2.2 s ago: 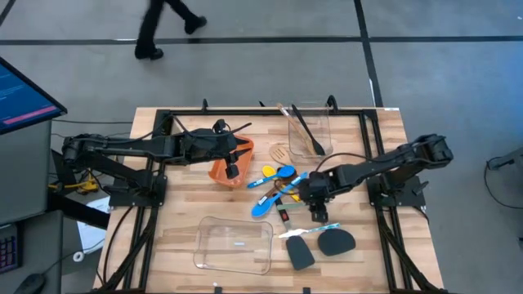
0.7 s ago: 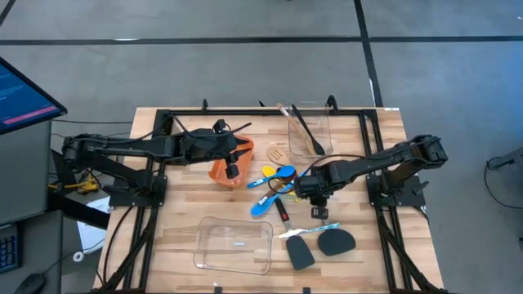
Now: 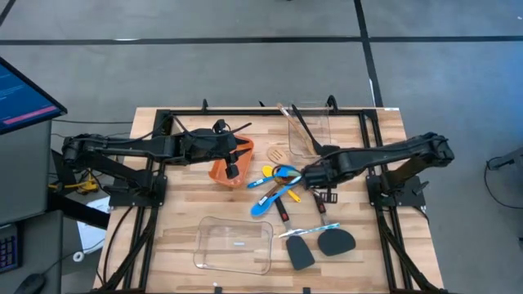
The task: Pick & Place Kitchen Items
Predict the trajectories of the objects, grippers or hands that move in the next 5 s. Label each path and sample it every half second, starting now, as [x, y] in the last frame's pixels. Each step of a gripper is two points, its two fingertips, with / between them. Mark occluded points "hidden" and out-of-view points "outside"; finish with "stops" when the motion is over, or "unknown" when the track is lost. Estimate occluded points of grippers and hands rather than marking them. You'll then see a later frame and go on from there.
green-handled knife: [309, 174] [310, 147] [309, 147] [307, 147] [305, 151] [296, 153] [292, 152] stops
robot's left gripper: [249, 143]/[251, 148] [249, 143]/[251, 148] [249, 143]/[251, 148] [246, 148]/[248, 153] [248, 143]/[250, 148] [255, 134]/[257, 139] [266, 135]/[268, 140] [271, 140]/[273, 146] [271, 138]/[273, 146] [273, 136]/[277, 149] [281, 137]/[284, 148]
robot's right gripper: [323, 177]/[323, 173] [322, 147]/[324, 143] [310, 144]/[312, 140] [316, 150]/[318, 147] [303, 153]/[304, 150] [287, 149]/[289, 145] [282, 147]/[284, 144] stops

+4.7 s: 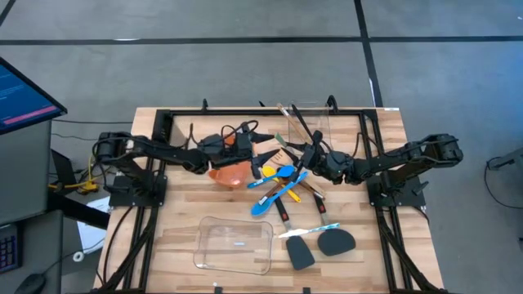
green-handled knife: [292, 152] [291, 152] [290, 151] [289, 150] [287, 147] [275, 144] [249, 142] [227, 144] [233, 153] [233, 156] [234, 157]
robot's left gripper: [276, 137]/[280, 149] [285, 135]/[288, 147] [286, 138]/[288, 143] [287, 141]/[287, 142] [286, 139]/[287, 140] [283, 135]/[283, 136] [250, 134]/[250, 134] [233, 135]/[233, 135] [243, 145]/[243, 145] [243, 149]/[243, 149] [244, 145]/[245, 147]
robot's right gripper: [282, 147]/[284, 143] [282, 147]/[284, 143] [282, 147]/[284, 143] [281, 149]/[284, 143] [285, 152]/[294, 141] [305, 152]/[313, 143] [319, 150]/[320, 150] stops

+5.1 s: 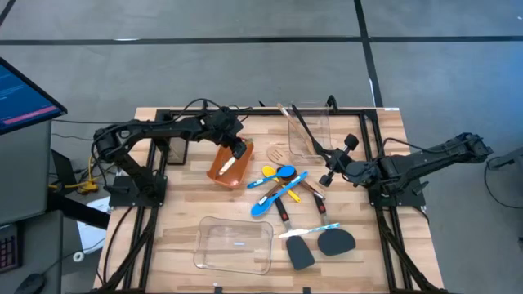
robot's left gripper: [244, 145]/[245, 147] [247, 132]/[249, 135] [247, 128]/[249, 131] [260, 157]/[260, 158] [261, 169]/[261, 169] [265, 161]/[265, 161] [289, 155]/[289, 155] [295, 154]/[295, 155] [302, 162]/[302, 162] [312, 172]/[312, 173] [280, 181]/[280, 181]
robot's right gripper: [318, 149]/[318, 149] [318, 149]/[318, 149] [318, 148]/[318, 148] [318, 148]/[318, 148] [318, 148]/[318, 148] [318, 148]/[318, 148] [318, 148]/[318, 148] [319, 146]/[319, 146] [321, 141]/[321, 141] stops

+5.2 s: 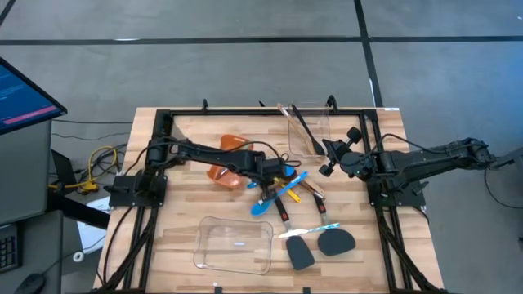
small blue spoon: [274, 176] [274, 176] [274, 176] [274, 176] [274, 177] [273, 177] [273, 173] [276, 157] [274, 143] [267, 135] [265, 135]
robot's left gripper: [270, 180]/[270, 180] [265, 177]/[265, 177] [265, 177]/[266, 181] [261, 178]/[262, 184] [261, 180]/[262, 185] [262, 182]/[262, 183] [263, 177]/[263, 178] [262, 161]/[263, 162] [268, 143]/[269, 144] [260, 142]/[261, 143] [264, 137]/[265, 139]
robot's right gripper: [322, 140]/[322, 140] [322, 140]/[322, 140] [322, 140]/[322, 140] [322, 140]/[322, 140] [322, 140]/[322, 140] [322, 140]/[322, 140] [322, 140]/[322, 140] [322, 140]/[322, 140] [317, 145]/[317, 145] [309, 157]/[309, 157] [285, 155]/[285, 155]

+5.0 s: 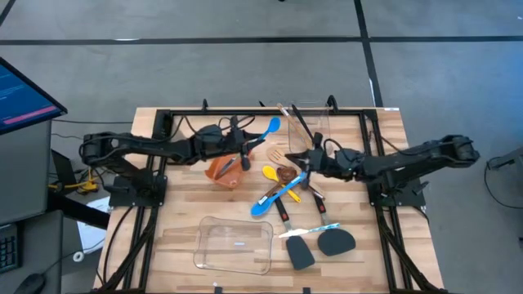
small blue spoon: [265, 135] [265, 135] [265, 135] [265, 137] [266, 138] [278, 131] [298, 119] [310, 117] [310, 127] [309, 132] [309, 135]
robot's right gripper: [285, 155]/[285, 155] [276, 144]/[277, 143] [261, 142]/[268, 132] [262, 139]/[269, 128] [265, 133]/[266, 131] [270, 132]/[271, 131] [300, 115]/[301, 114] [303, 114]/[304, 114] [305, 125]/[305, 125] [305, 131]/[306, 130] [300, 125]/[307, 119]

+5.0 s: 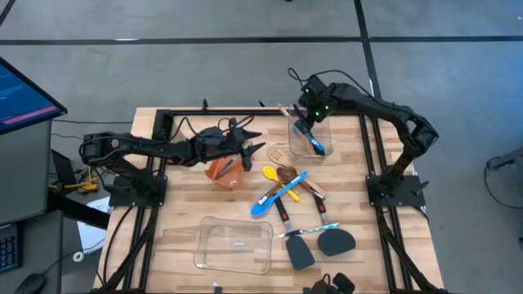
robot's left gripper: [262, 135]/[265, 143] [261, 138]/[264, 146] [261, 138]/[264, 145] [261, 138]/[264, 145] [261, 138]/[264, 145] [261, 137]/[264, 145] [261, 137]/[264, 145] [265, 147]/[266, 155] [266, 153]/[267, 160] [268, 152]/[268, 160] [270, 159]/[269, 167]
robot's right gripper: [300, 125]/[307, 119] [302, 117]/[302, 116] [306, 127]/[306, 127] [308, 146]/[308, 146] [306, 152]/[306, 152] stops

